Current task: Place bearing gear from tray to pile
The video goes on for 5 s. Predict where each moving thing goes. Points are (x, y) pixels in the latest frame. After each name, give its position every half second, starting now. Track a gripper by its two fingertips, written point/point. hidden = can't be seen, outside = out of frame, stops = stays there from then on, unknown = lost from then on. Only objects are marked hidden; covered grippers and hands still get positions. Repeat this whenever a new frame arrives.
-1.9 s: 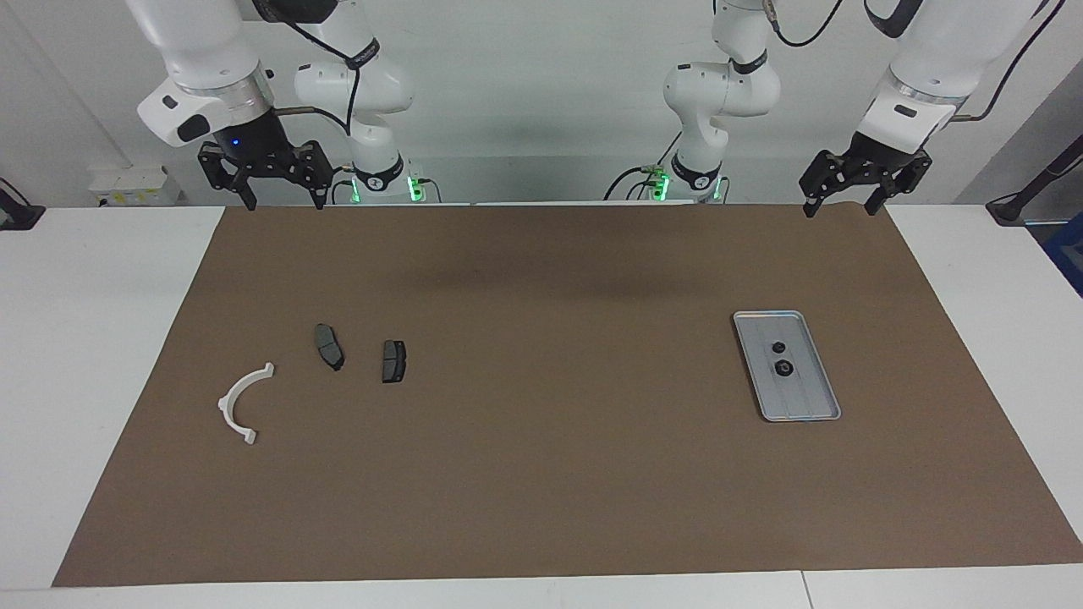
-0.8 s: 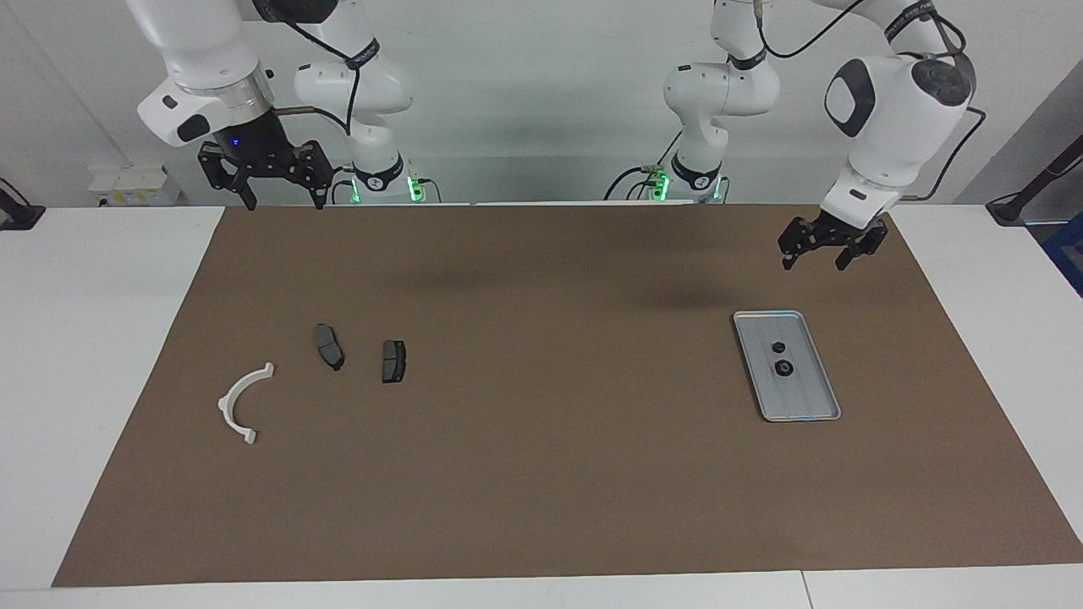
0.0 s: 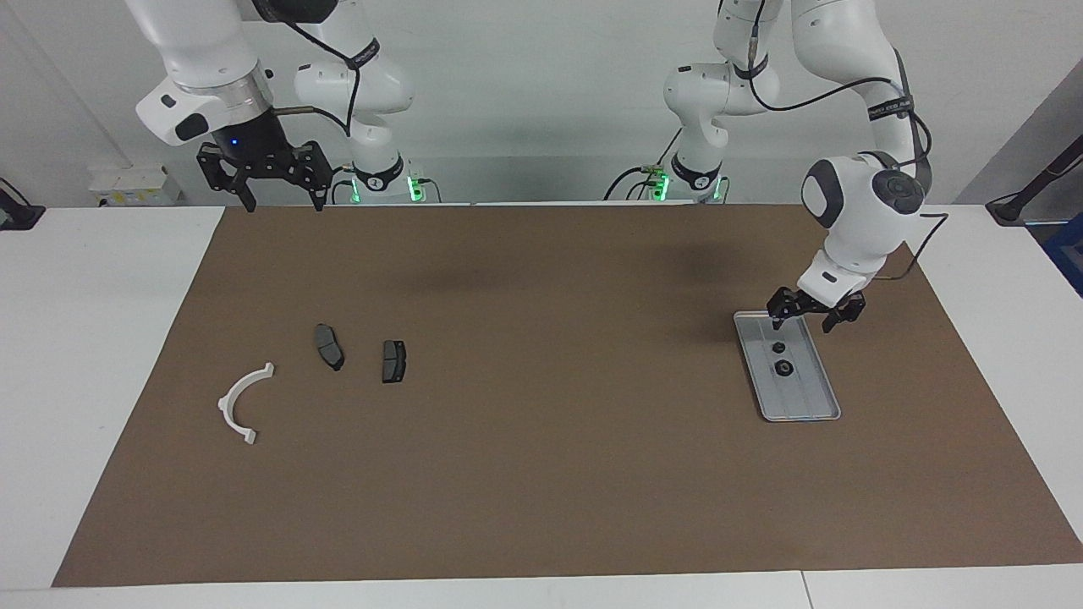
small black bearing gear: (778, 347) (778, 347) (778, 347) (778, 347) (780, 346) (775, 339) (652, 324) (600, 330) (589, 336) stops
robot's left gripper: (779, 327)/(825, 329) (770, 348)/(815, 350) (769, 351)/(805, 352) (757, 347)/(786, 348) (761, 344)/(780, 345) (779, 335)/(790, 335) (643, 322)/(653, 319) (585, 329)/(594, 326) (585, 337)/(593, 334) (582, 336)/(591, 333) (587, 336)/(624, 326)
robot's right gripper: (254, 207)/(317, 206) (257, 209)/(320, 207) (258, 211)/(321, 209) (257, 211)/(320, 209) (257, 211)/(320, 209) (258, 211)/(321, 209) (258, 212)/(321, 209) (262, 216)/(323, 214) (284, 254)/(342, 252) (334, 291)/(388, 290) (375, 325)/(425, 327)

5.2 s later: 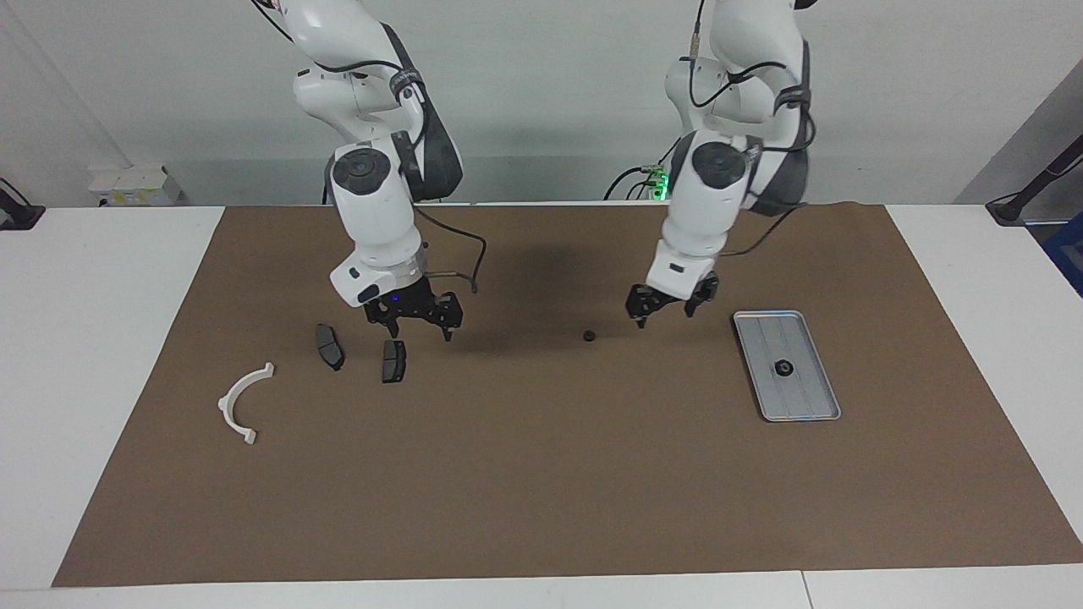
small black bearing gear: (589, 337) (589, 337) (589, 337) (589, 337) (589, 337) (589, 337) (589, 337) (533, 346) (345, 363) (313, 404) (320, 423)
large black bearing gear: (783, 367) (783, 367) (783, 367) (783, 367) (783, 367) (785, 366) (800, 359) (808, 344) (648, 324) (583, 310) (587, 318)
robot's left gripper: (644, 326)/(688, 315) (789, 335)/(836, 331) (788, 373)/(831, 371) (781, 373)/(822, 370) (769, 365)/(809, 364) (776, 368)/(793, 367) (792, 357)/(809, 356) (805, 342)/(823, 341) (645, 327)/(661, 323) (578, 314)/(593, 310) (578, 320)/(593, 317)
robot's right gripper: (398, 335)/(447, 338) (486, 332)/(530, 341) (550, 334)/(590, 351) (572, 328)/(608, 346) (570, 331)/(605, 348) (573, 333)/(601, 347) (582, 339)/(592, 344) (520, 347)/(532, 351) (330, 356)/(345, 355) (306, 409)/(319, 408) (313, 427)/(325, 425)

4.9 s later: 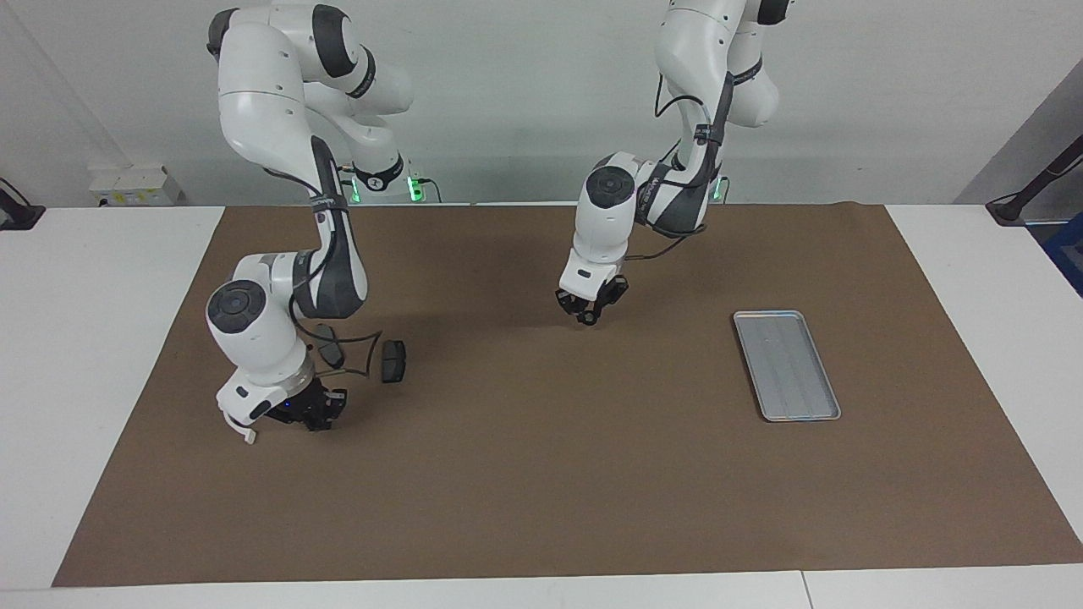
robot's left gripper: (579, 321)/(594, 317) (575, 320)/(590, 316) (573, 325)/(587, 321) (570, 323)/(610, 312) (708, 309)/(754, 296) (842, 299)/(890, 291) (845, 289)/(895, 286) (839, 267)/(892, 266) (845, 243)/(897, 240) (830, 237)/(885, 234) (810, 235)/(866, 232)
robot's right gripper: (313, 427)/(326, 425) (299, 418)/(344, 413) (329, 351)/(384, 350) (413, 318)/(464, 326) (475, 296)/(522, 311) (542, 288)/(583, 307) (565, 320)/(602, 340) (564, 323)/(601, 343) (562, 320)/(596, 339) (569, 318)/(597, 335) (576, 324)/(589, 331)

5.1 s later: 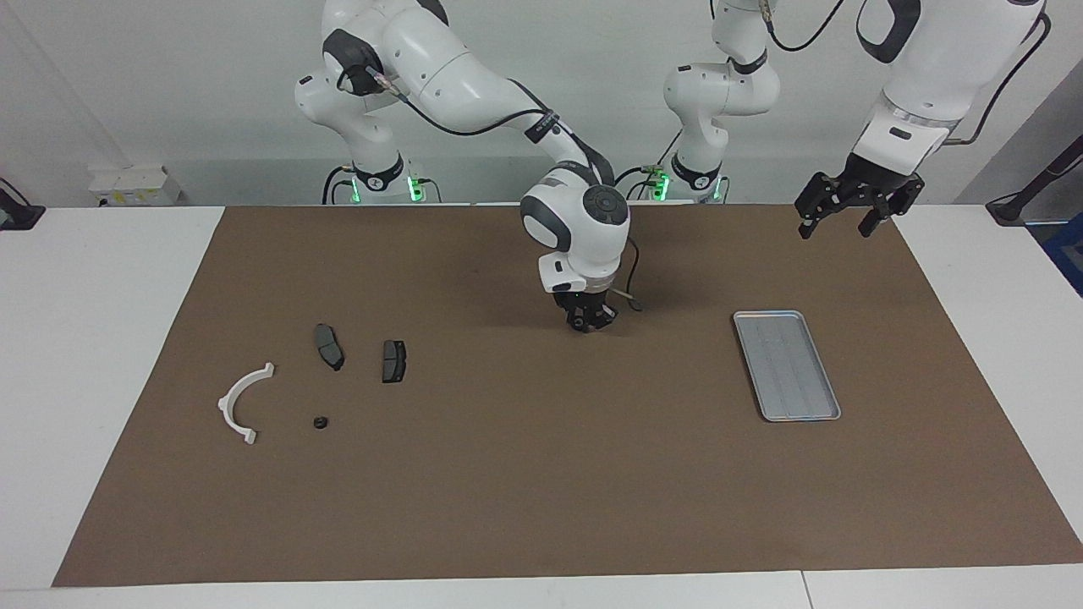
large black bearing gear: (580, 321) (517, 343) (388, 400) (380, 420) stops
robot's right gripper: (569, 322)/(583, 330) (474, 346)/(492, 352) (366, 405)/(385, 406) (371, 426)/(389, 426) (363, 425)/(392, 426) (333, 416)/(383, 418) (297, 308)/(355, 308) (278, 217)/(340, 216) (272, 198)/(333, 197) (260, 209)/(320, 209) (264, 223)/(323, 224)

